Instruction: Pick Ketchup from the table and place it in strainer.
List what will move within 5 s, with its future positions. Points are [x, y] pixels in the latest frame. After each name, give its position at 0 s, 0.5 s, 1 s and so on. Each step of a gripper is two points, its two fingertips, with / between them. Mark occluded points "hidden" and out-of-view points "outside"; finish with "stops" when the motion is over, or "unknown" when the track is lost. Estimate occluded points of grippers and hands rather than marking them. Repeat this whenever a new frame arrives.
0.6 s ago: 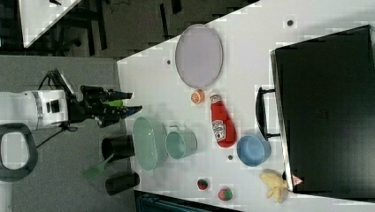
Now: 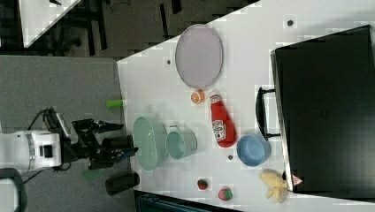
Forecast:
red ketchup bottle: [222, 122] [222, 122] [222, 122] [222, 122] [222, 122] [214, 122] [203, 121] [189, 122] [160, 130] [132, 139] [126, 144]
black robot gripper: [123, 127]/[138, 149] [157, 136]/[169, 147] [187, 141]/[196, 143] [200, 133]/[208, 134] [213, 125]/[220, 125] [211, 121]/[218, 121] [202, 120]/[209, 120] [190, 119]/[197, 120] [161, 129]/[168, 130] [132, 138]/[138, 140] [122, 142]/[129, 144]

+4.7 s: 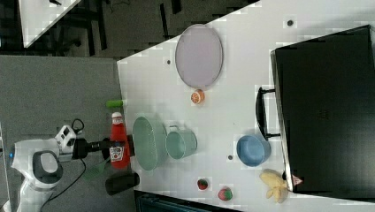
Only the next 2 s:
red ketchup bottle: [119, 143] [132, 144] [144, 146] [151, 146] [151, 146]
black robot gripper: [119, 142]/[125, 144] [124, 141]/[132, 143] [130, 140]/[140, 142] [131, 129]/[143, 135] [126, 107]/[141, 121]

